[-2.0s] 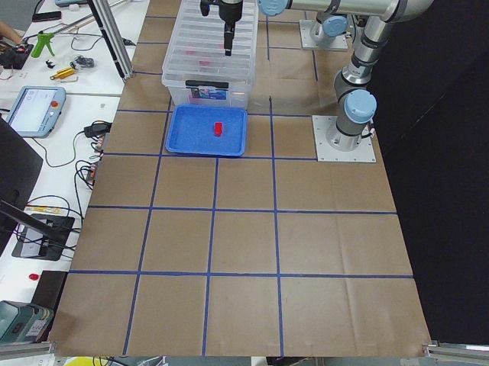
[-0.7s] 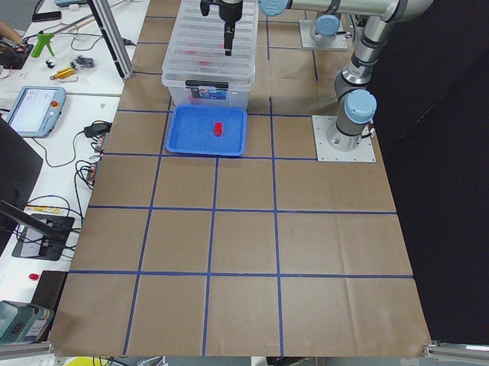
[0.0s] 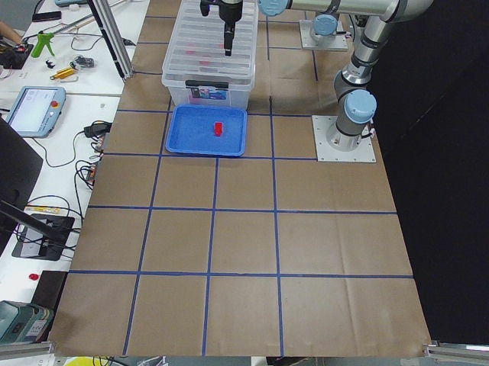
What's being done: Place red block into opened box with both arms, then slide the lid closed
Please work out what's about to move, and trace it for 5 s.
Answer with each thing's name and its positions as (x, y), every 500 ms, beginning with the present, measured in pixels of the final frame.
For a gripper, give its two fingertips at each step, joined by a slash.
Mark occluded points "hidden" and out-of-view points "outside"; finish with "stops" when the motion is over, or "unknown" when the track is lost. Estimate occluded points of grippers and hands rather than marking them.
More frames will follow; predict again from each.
clear ribbed box lid: (213, 35) (213, 35) (213, 32) (215, 25) (216, 19) (216, 14) (217, 9) (218, 5) stops
robot's left gripper: (228, 56)/(231, 41) (228, 56)/(231, 41) (226, 56)/(232, 41) (221, 56)/(236, 45) (216, 60)/(239, 56) (221, 67)/(244, 67) (217, 80)/(240, 80) (212, 102)/(233, 99) (206, 112)/(226, 109) (208, 121)/(227, 119) (214, 127)/(231, 125)
robot's right gripper: (235, 0)/outside (235, 2)/outside (236, 2)/outside outside outside outside outside outside outside outside outside

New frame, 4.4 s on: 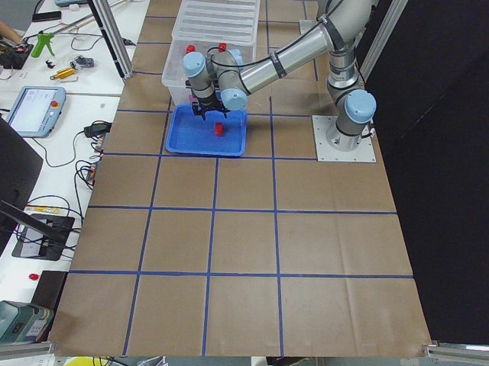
red block: (219, 129) (218, 129) (217, 128) (216, 121) (214, 96) (211, 70) (214, 73) (217, 78) hidden hidden hidden
robot's left gripper: (207, 119)/(226, 117) (213, 126)/(231, 124) (216, 128)/(227, 127) (211, 122)/(218, 121) (206, 99)/(214, 98) (208, 72)/(216, 71) (213, 68)/(221, 68) (217, 80)/(224, 79) (219, 89)/(225, 88) (215, 88)/(228, 86) (209, 71)/(228, 67)

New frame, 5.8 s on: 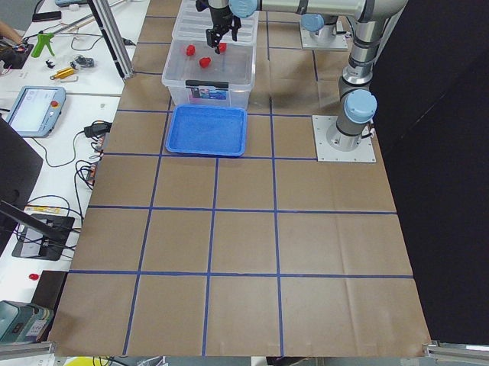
clear ribbed box lid: (218, 5) (217, 6) (217, 7) (217, 9) (216, 15) (215, 20) (215, 25) (214, 29) stops
robot's left gripper: (218, 54)/(234, 43) (223, 54)/(229, 41) (223, 52)/(225, 38) (220, 52)/(220, 38) stops
robot's right gripper: outside outside outside outside outside outside outside outside outside (235, 1)/outside (235, 2)/outside

